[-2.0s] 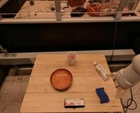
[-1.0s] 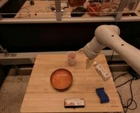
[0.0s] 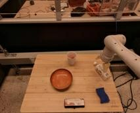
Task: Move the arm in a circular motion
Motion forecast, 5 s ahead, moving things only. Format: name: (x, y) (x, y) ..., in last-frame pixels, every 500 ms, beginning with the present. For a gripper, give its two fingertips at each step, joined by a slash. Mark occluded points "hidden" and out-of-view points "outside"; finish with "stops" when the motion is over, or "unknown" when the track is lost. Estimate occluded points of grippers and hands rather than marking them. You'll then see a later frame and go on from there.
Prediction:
robot gripper: (96, 59)/(105, 72) (99, 64)/(107, 80) (96, 67)/(104, 86) (80, 58)/(90, 75) (69, 53)/(81, 67) (73, 52)/(85, 65) (88, 52)/(97, 66) (97, 62)/(106, 75) (101, 66)/(109, 83) (92, 62)/(100, 82) (77, 56)/(87, 76)

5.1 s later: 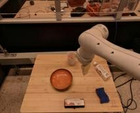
robot gripper: (74, 55)/(85, 75) (70, 51)/(83, 66) (76, 46)/(87, 59) (84, 52)/(94, 66) (92, 57)/(101, 73) (97, 62)/(105, 80) (83, 60)/(93, 80) (70, 51)/(83, 68) (74, 49)/(86, 62) (84, 51)/(95, 63) (92, 55)/(101, 68)

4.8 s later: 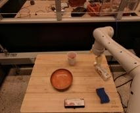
robot gripper: (90, 52)/(99, 66) (95, 58)/(104, 71) (90, 60)/(101, 75) (85, 62)/(97, 79) (79, 59)/(92, 77) (75, 54)/(88, 68) (79, 51)/(91, 64) (93, 55)/(104, 69) (104, 59)/(113, 74) (106, 66)/(117, 82) (98, 66)/(108, 88)

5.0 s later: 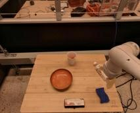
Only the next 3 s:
robot gripper: (98, 66)/(108, 88) (84, 58)/(96, 77) (70, 50)/(83, 65) (77, 50)/(89, 65) (90, 52)/(100, 67) (100, 57)/(110, 71) (105, 62)/(115, 78)

